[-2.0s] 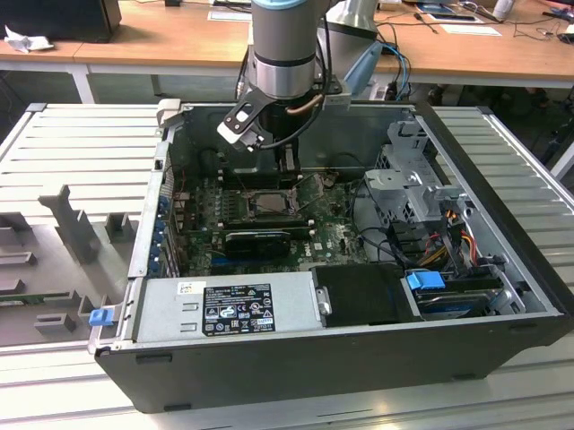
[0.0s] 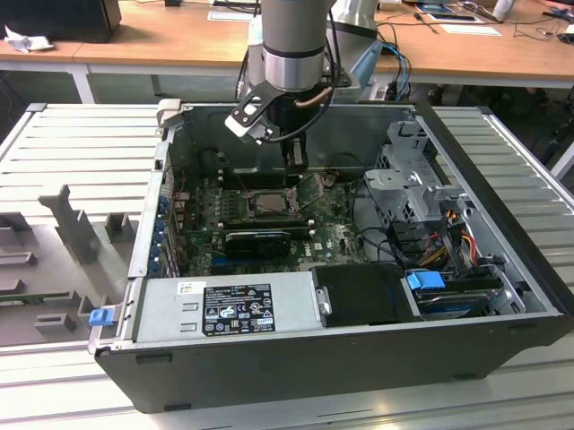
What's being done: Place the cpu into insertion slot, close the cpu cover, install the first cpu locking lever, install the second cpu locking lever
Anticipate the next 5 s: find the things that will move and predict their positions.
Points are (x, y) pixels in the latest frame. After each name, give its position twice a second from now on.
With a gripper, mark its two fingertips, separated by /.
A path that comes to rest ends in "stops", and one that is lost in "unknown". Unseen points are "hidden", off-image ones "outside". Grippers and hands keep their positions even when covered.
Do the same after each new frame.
gripper: (292, 184)/(292, 184) (293, 183)/(293, 183) (295, 180)/(295, 180) (297, 179)/(297, 179) (300, 178)/(300, 178) (302, 178)/(302, 178) (304, 177)/(304, 177) (310, 176)/(310, 176) (315, 176)/(315, 176) (316, 177)/(316, 177) (325, 179)/(325, 179)

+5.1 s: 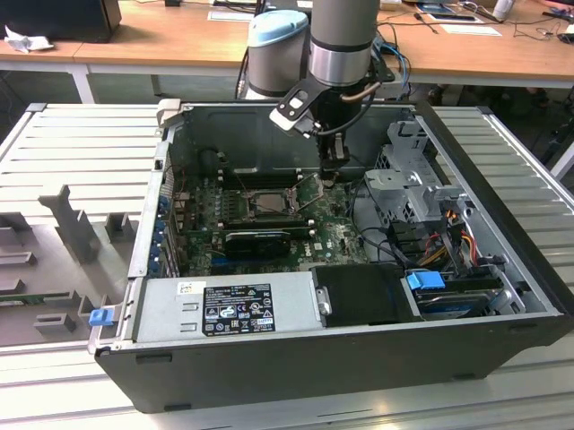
gripper: (326, 179)/(326, 179) (331, 181)/(331, 181) (334, 186)/(334, 186) (327, 186)/(327, 186) (325, 187)/(325, 186) (322, 187)/(322, 187) (320, 187)/(320, 187) (319, 187)/(319, 187) stops

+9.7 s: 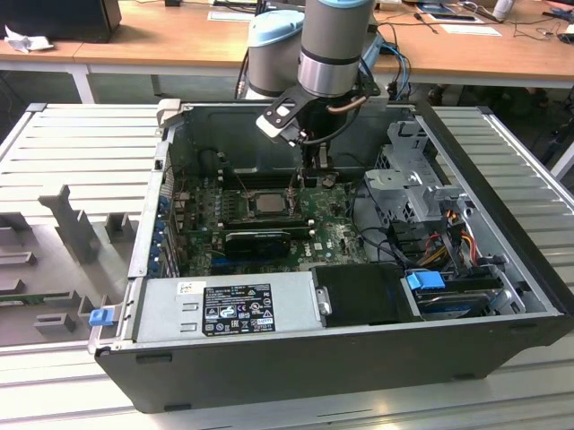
metal CPU socket cover: (295, 186) (295, 186) (294, 186) (293, 186) (292, 186) (292, 186) (286, 189) (274, 197) (271, 199) stops
gripper: (309, 187)/(309, 187) (308, 187)/(308, 187) (306, 187)/(306, 187) (306, 187)/(306, 187) (304, 187)/(304, 187) (303, 187)/(303, 187) (302, 187)/(302, 187) (301, 187)/(301, 187) (299, 187)/(299, 187) (297, 187)/(297, 187) (293, 189)/(293, 189)

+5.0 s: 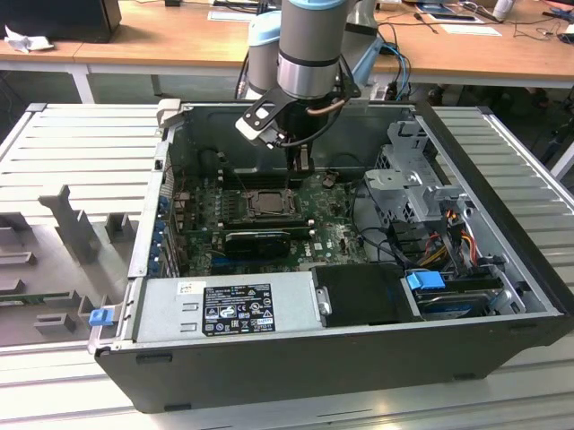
gripper: (293, 189)/(293, 189) (288, 192)/(288, 192) (282, 194)/(282, 194) (276, 195)/(276, 195) (272, 195)/(272, 195) (268, 195)/(268, 195) (269, 185)/(269, 184) (269, 176)/(269, 175) (269, 170)/(269, 170) stops

